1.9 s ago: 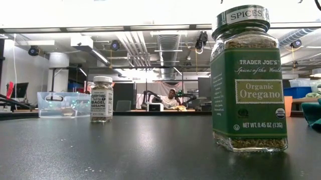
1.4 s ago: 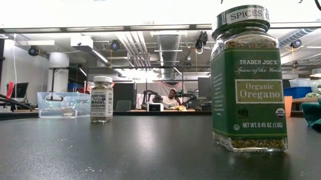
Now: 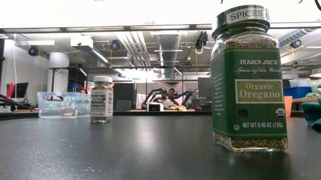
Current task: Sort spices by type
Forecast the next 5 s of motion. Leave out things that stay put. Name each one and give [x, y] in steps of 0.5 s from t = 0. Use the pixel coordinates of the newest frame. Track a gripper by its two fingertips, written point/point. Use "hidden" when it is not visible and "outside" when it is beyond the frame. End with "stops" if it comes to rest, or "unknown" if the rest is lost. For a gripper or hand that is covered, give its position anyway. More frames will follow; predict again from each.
robot's left gripper: outside outside outside outside outside outside outside outside outside [120, 4]/[120, 4] [113, 23]/[113, 23]
robot's right gripper: outside outside outside outside outside outside outside outside [173, 23]/[181, 31] [200, 53]/[208, 55] [204, 66]/[211, 67]

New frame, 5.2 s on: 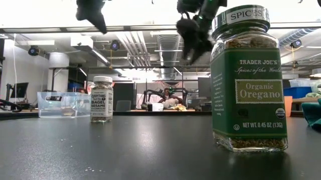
white-capped bagel sesame seasoning jar: [102, 100] [102, 100] [102, 100] [102, 100] [102, 100] [101, 100] [103, 89] [156, 61] hidden hidden hidden
robot's left gripper: [105, 33]/[105, 33] [100, 30]/[100, 30] [99, 34]/[99, 34] [101, 33]/[101, 33] [106, 31]/[106, 31] [109, 22]/[109, 22] [105, 16]/[105, 16] [99, 2]/[99, 2] [101, 6]/[101, 6] [111, 11]/[111, 11] [113, 9]/[113, 9]
robot's right gripper: [185, 59]/[192, 63] [123, 20]/[128, 32] [106, 58]/[116, 66] [96, 82]/[108, 84] [97, 85]/[107, 87] [102, 89]/[108, 90] [104, 77]/[110, 79] [153, 52]/[158, 54] [213, 60]/[220, 62] [246, 63]/[255, 63] [254, 78]/[263, 77]

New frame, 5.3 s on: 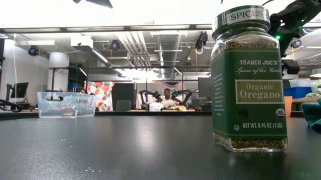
robot's left gripper: [112, 9]/[112, 9] [111, 10]/[111, 10] [116, 14]/[116, 14] [126, 15]/[126, 15] [143, 8]/[143, 8] [143, 6]/[143, 6] [143, 7]/[143, 7] [142, 9]/[142, 9] [144, 5]/[144, 5] [145, 2]/[145, 2] [145, 2]/[145, 2]
robot's right gripper: [253, 83]/[262, 83] [254, 89]/[263, 89] [251, 94]/[265, 93] [242, 75]/[257, 74] [227, 64]/[236, 70] [238, 96]/[247, 98] [251, 123]/[259, 120] [248, 119]/[248, 119] [221, 67]/[221, 67] [220, 95]/[223, 95] [218, 109]/[227, 106]

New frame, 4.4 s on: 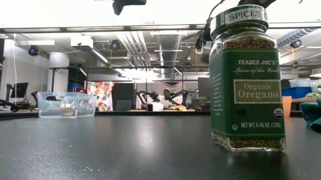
robot's left gripper: [145, 2]/[145, 2] [145, 2]/[145, 2] [145, 2]/[145, 2] [146, 2]/[146, 2] outside outside outside outside outside outside outside
robot's right gripper: [221, 90]/[223, 90] [220, 109]/[228, 107] [224, 115]/[232, 111] [226, 113]/[227, 113] [192, 25]/[192, 27] outside outside outside outside outside outside

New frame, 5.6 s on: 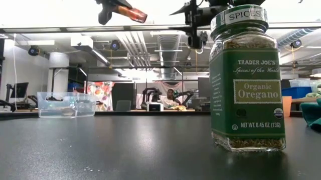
orange-red spice packet: [130, 13] [141, 5] [148, 1] [150, 0] [139, 12] [84, 55] [73, 77] [71, 87] [80, 95] [87, 101] [87, 101]
robot's left gripper: [131, 8]/[131, 8] outside outside outside outside [90, 52]/[90, 52] [79, 76]/[79, 76] [76, 84]/[77, 84] [75, 80]/[79, 81] [93, 56]/[98, 55] [112, 20]/[113, 13]
robot's right gripper: [167, 17]/[169, 27] outside/[158, 10] outside/[159, 5] outside [161, 4]/[161, 8] [168, 31]/[171, 40] [168, 31]/[170, 40] [168, 31]/[171, 41] [168, 32]/[171, 42] [171, 36]/[174, 46] [184, 17]/[185, 28]

